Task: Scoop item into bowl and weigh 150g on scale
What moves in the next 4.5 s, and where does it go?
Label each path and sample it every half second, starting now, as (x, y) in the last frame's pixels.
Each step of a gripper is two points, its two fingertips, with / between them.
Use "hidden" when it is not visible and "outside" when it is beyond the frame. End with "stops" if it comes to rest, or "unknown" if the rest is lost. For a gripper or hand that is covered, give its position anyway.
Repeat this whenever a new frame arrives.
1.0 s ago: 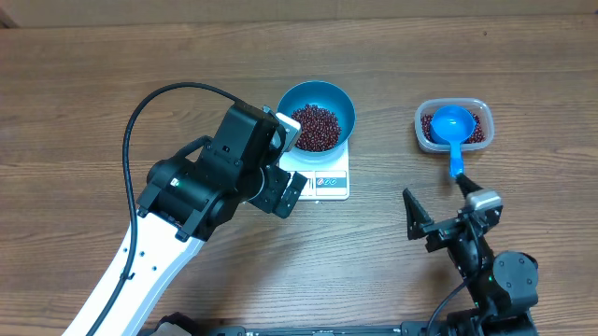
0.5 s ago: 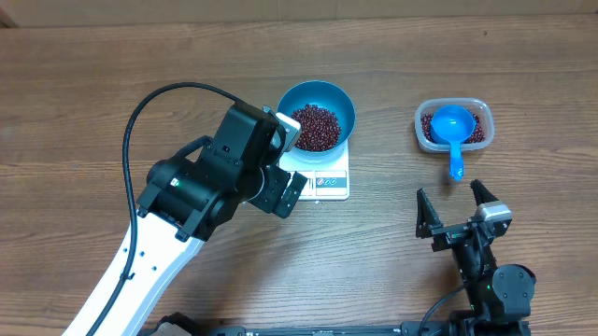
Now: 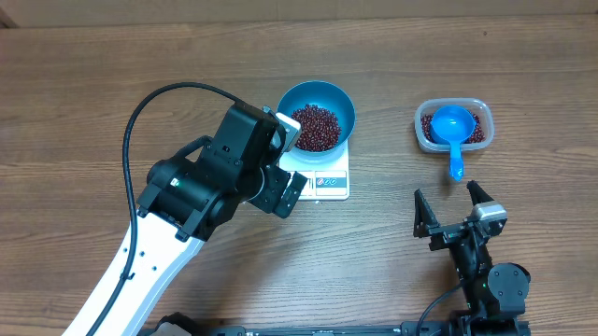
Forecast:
robot's left gripper: (249, 157)/(296, 184) (249, 157)/(296, 184) (249, 157)/(296, 184) (158, 170)/(221, 186) (112, 196)/(176, 190) (144, 192)/(188, 184) (159, 200)/(196, 190) stops

